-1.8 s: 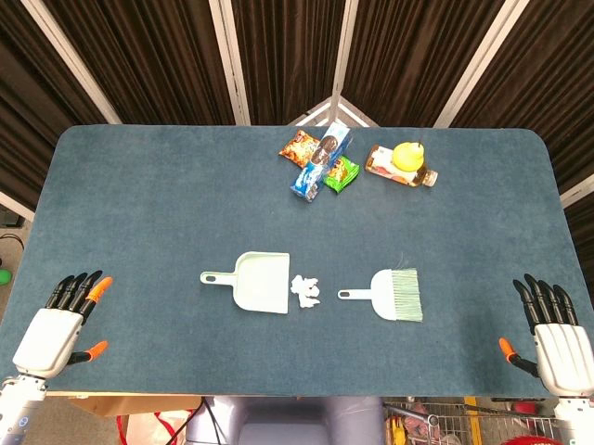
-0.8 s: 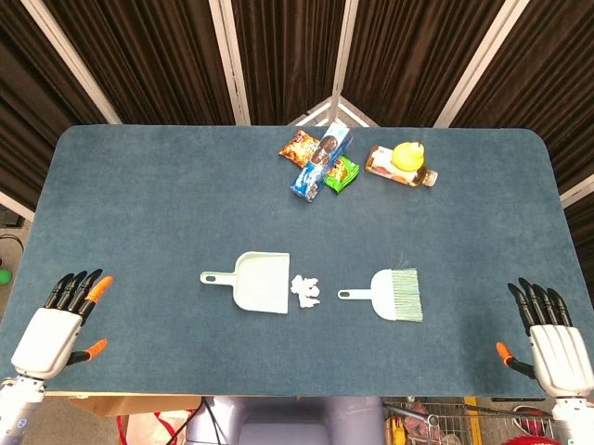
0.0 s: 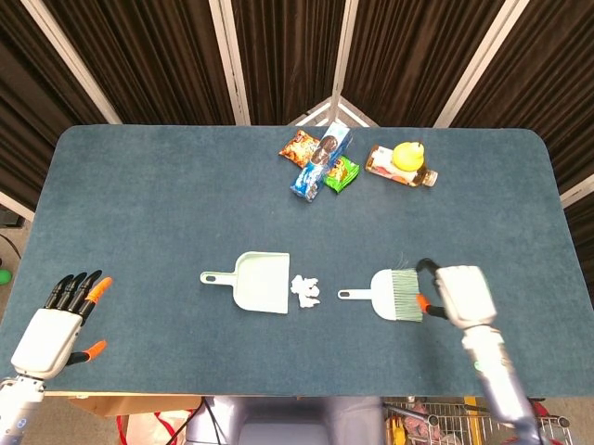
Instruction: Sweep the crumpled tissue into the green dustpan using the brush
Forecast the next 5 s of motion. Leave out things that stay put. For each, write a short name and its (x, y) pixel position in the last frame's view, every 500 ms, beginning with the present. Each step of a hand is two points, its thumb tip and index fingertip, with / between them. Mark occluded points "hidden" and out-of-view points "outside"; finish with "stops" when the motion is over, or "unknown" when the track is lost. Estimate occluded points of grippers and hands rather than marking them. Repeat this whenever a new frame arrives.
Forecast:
pale green hand brush: (388, 295) (388, 295) (388, 295) (388, 295) (387, 295) (383, 293) (371, 285) (364, 273) (369, 268) (375, 265) (379, 264)
left robot hand: (106, 342)/(111, 279) (103, 342)/(110, 277) (98, 342)/(104, 277) (100, 342)/(106, 277) (101, 341)/(107, 277) (101, 341)/(107, 277) (105, 338)/(111, 274) (123, 316)/(133, 252) (158, 291)/(169, 248) (193, 291)/(203, 260) (209, 295)/(220, 263)
right robot hand: (419, 296)/(418, 268) (356, 311)/(354, 284) (349, 307)/(346, 282) (358, 304)/(356, 281) (364, 301)/(363, 281) (362, 298)/(361, 281) (357, 284)/(358, 268) (359, 267)/(359, 248) (366, 261)/(368, 241) (374, 258)/(376, 237) (379, 257)/(381, 236)

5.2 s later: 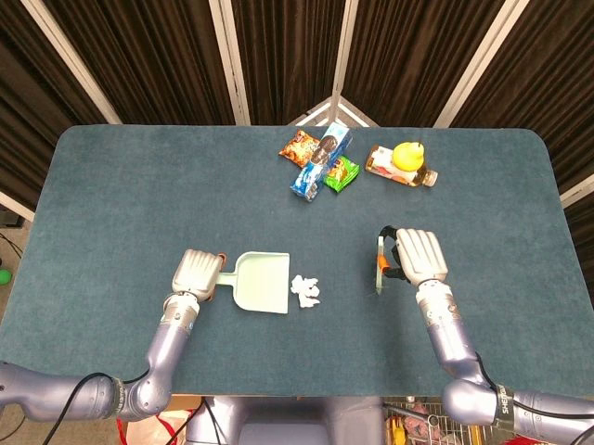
pale green dustpan: (254, 282) (258, 288) (265, 290) (267, 293) (267, 294) (267, 295) (268, 296) (273, 299) stops
pale green hand brush: (380, 264) (374, 269) (358, 282) (338, 292) (304, 299) (286, 297) (337, 285) (317, 307) (283, 307) (289, 286) (306, 279)
crumpled white tissue: (305, 291) (306, 291) (307, 291) (309, 291) (290, 298) (271, 303) (275, 308) (282, 311) (273, 309) (278, 309) (279, 311)
left robot hand: (212, 295)/(222, 262) (219, 297)/(229, 265) (226, 300)/(235, 269) (228, 302)/(237, 271) (229, 303)/(239, 272) (229, 304)/(239, 273) (229, 306)/(239, 273) (236, 309)/(246, 276) (242, 311)/(251, 278) (239, 310)/(249, 276) (236, 310)/(246, 263)
right robot hand: (381, 257)/(381, 236) (374, 261)/(375, 241) (358, 275)/(357, 255) (332, 287)/(332, 268) (303, 294)/(303, 273) (288, 288)/(287, 265) (336, 276)/(336, 257) (310, 297)/(310, 280) (283, 295)/(286, 275) (291, 273)/(294, 253) (308, 267)/(312, 248)

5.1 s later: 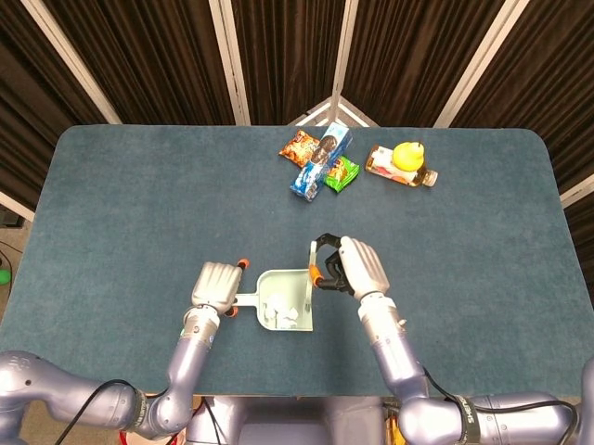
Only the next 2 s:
pale green hand brush: (310, 278) (370, 260) (412, 276) (374, 282) (374, 282)
left robot hand: (235, 310)/(245, 261) (202, 287)/(211, 236) (158, 294)/(162, 235) (144, 314)/(146, 248) (113, 332)/(115, 266)
right robot hand: (312, 266)/(316, 247) (372, 251)/(376, 230) (409, 272)/(407, 255) (378, 308)/(373, 254) (435, 320)/(432, 265)

